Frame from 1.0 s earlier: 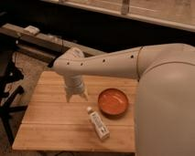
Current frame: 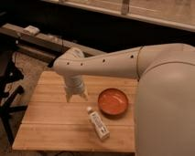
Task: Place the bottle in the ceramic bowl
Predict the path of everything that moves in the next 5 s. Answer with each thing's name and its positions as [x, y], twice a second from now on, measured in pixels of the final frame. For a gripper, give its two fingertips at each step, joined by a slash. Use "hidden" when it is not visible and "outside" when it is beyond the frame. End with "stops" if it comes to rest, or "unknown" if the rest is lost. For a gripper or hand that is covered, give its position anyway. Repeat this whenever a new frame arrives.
white labeled bottle: [98, 124] [98, 124] [98, 124] [98, 124] [98, 124] [98, 124] [98, 124] [98, 124] [97, 124] [96, 125] [93, 124]
robot's right gripper: [69, 102]/[88, 100] [69, 102]/[88, 100] [69, 102]/[88, 100] [69, 102]/[88, 100] [74, 111]/[93, 108] [81, 121]/[100, 119] [88, 125]/[106, 124] [88, 126]/[106, 124] [86, 127]/[104, 124] [85, 127]/[102, 123] [87, 127]/[100, 124]

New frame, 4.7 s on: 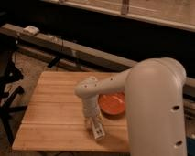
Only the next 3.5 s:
white labeled bottle: [96, 125] [92, 123] [90, 119] [99, 109] [106, 104] [113, 98] stops
robot's right gripper: [85, 127]/[102, 123] [89, 126]/[98, 124] [89, 120]/[90, 120] [101, 108]/[102, 108] [112, 100]/[118, 101] [108, 96]/[125, 98] [105, 96]/[125, 98] [105, 96]/[125, 98]

